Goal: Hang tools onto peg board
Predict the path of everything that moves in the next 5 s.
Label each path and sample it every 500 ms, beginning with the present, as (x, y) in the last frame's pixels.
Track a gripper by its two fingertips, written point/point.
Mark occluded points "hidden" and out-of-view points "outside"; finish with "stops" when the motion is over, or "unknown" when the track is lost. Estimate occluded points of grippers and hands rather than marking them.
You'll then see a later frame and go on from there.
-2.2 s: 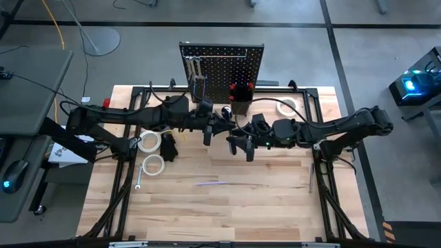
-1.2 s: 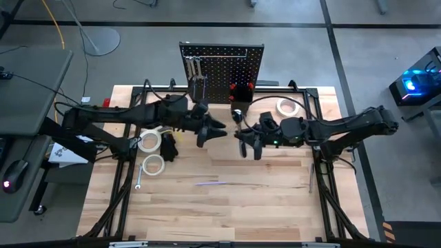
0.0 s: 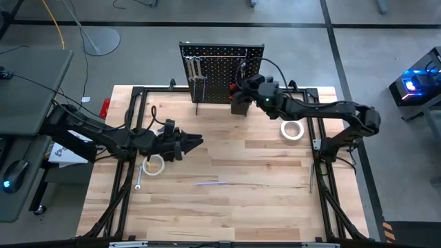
ratchet wrench: (242, 81) (230, 98) (216, 115) (209, 123) (209, 123) (211, 134) (212, 152) (215, 154) (218, 130) (200, 143) (206, 145)
robot's left gripper: (202, 137)/(203, 141) (202, 137)/(203, 141) (195, 134)/(197, 139) (195, 141)/(199, 145) (197, 129)/(201, 135) (196, 134)/(199, 138) (196, 158)/(197, 161) (206, 161)/(208, 163) (205, 130)/(206, 132) (205, 121)/(206, 123) (207, 121)/(208, 123)
robot's right gripper: (239, 79)/(240, 78) (235, 87)/(242, 82) (255, 90)/(263, 85) (252, 109)/(258, 102) (252, 120)/(258, 114) (252, 125)/(257, 119) (252, 130)/(257, 123) (249, 139)/(253, 132) (237, 149)/(241, 144) (225, 144)/(228, 139) (225, 149)/(227, 143)

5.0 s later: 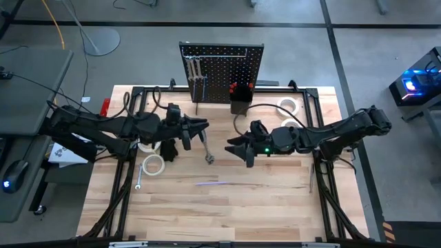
ratchet wrench: (206, 145) (208, 144) (210, 144) (208, 150) (218, 155) (233, 145) (234, 145) (234, 145) (240, 150) (245, 143) (263, 84)
robot's left gripper: (207, 121)/(208, 123) (219, 120)/(219, 122) (221, 111)/(221, 111) (217, 105)/(216, 104) (214, 99)/(214, 99) (208, 112)/(208, 112) (204, 153)/(204, 153) (204, 160)/(204, 160) (202, 157)/(202, 157) (191, 137)/(191, 137) (192, 129)/(192, 129)
robot's right gripper: (225, 149)/(227, 143) (226, 157)/(225, 149) (231, 152)/(230, 140) (224, 130)/(223, 122) (226, 121)/(228, 111) (236, 138)/(240, 127) (226, 153)/(228, 144) (224, 153)/(225, 145) (228, 151)/(228, 150) (234, 140)/(235, 139) (256, 79)/(257, 78)

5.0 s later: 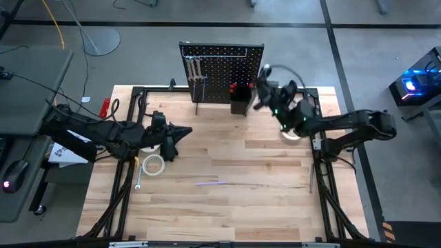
ratchet wrench: (263, 84) (244, 79) (243, 83) (236, 92) stops
purple pen: (211, 183) (211, 183) (211, 183) (211, 183) (211, 183) (211, 183) (211, 183) (210, 183) (207, 177) (212, 157) (214, 126)
robot's left gripper: (192, 129)/(192, 129) (192, 131)/(192, 131) (192, 133)/(192, 133) (192, 135)/(192, 135) (186, 139)/(186, 139) (189, 140)/(189, 141) (196, 168)/(197, 172) (200, 182)/(201, 191) (199, 184)/(199, 185) (200, 163)/(200, 163) (208, 132)/(208, 132)
robot's right gripper: (256, 79)/(257, 78) (242, 69)/(243, 69) (240, 74)/(247, 72) (239, 78)/(248, 75) (245, 90)/(255, 86) (236, 153)/(241, 147) (231, 173)/(233, 165) (234, 168)/(236, 161) (236, 170)/(238, 162) (236, 158)/(237, 150) (224, 151)/(226, 143)

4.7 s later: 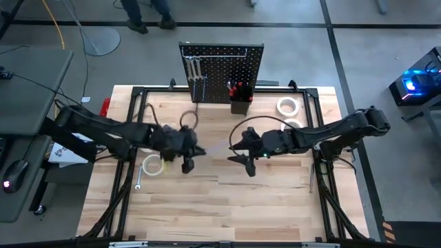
purple pen: (214, 149) (213, 113) (221, 104) (217, 106) (205, 107) (205, 108) (205, 110) (206, 111) (207, 109) (209, 107) (228, 106)
robot's left gripper: (205, 152)/(205, 152) (207, 120)/(207, 120) (218, 119)/(218, 119) (218, 118)/(218, 118) (201, 117)/(201, 117) (202, 115)/(202, 115) (201, 119)/(201, 119) (201, 119)/(201, 119) (201, 119)/(201, 119) (201, 111)/(201, 109) (188, 100)/(189, 99)
robot's right gripper: (228, 158)/(229, 149) (224, 125)/(226, 118) (228, 112)/(228, 105) (225, 119)/(225, 112) (234, 117)/(238, 105) (217, 120)/(218, 111) (208, 113)/(207, 106) (205, 109)/(204, 101) (205, 104)/(205, 103) (208, 101)/(208, 101) (235, 104)/(235, 103)

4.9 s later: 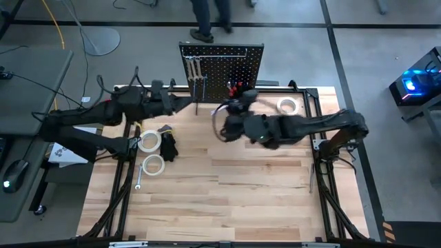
purple pen: (223, 107) (248, 102) (258, 91) (244, 84) (236, 94) stops
robot's left gripper: (194, 99)/(194, 98) (189, 115)/(192, 118) (191, 130)/(193, 133) (190, 132)/(192, 135) (184, 130)/(187, 133) (167, 142)/(173, 145) (157, 166)/(164, 169) (162, 153)/(169, 155) (163, 149)/(170, 152) (167, 153)/(174, 156) (167, 155)/(173, 158)
robot's right gripper: (224, 102)/(224, 101) (245, 106)/(245, 106) (249, 87)/(250, 87) (241, 83)/(244, 81) (242, 85)/(250, 80) (251, 102)/(258, 97) (252, 119)/(259, 113) (253, 122)/(260, 116) (282, 126)/(291, 125) (281, 114)/(289, 111) (279, 118)/(285, 114)

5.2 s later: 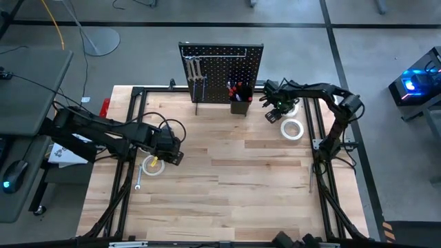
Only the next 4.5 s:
white tape roll: (288, 107) (288, 122) (251, 112) (215, 111) (212, 101) (213, 100) (211, 102) (209, 103) (201, 107) (204, 123)
white tape roll: (292, 130) (296, 165) (296, 169) stops
robot's left gripper: (167, 156)/(173, 158) (173, 145)/(178, 149) (182, 126)/(186, 131) (190, 121)/(194, 126) (197, 120)/(202, 127) (204, 111)/(211, 118) (202, 105)/(209, 112) (206, 106)/(211, 112) (201, 111)/(203, 113) (199, 126)/(199, 128)
robot's right gripper: (279, 120)/(284, 116) (277, 127)/(278, 126) (244, 123)/(245, 121) (206, 120)/(207, 119) (203, 105)/(204, 104) (202, 105)/(203, 104) (202, 104)/(203, 104) (200, 108)/(201, 107) (199, 108)/(206, 105) (218, 97)/(226, 92)

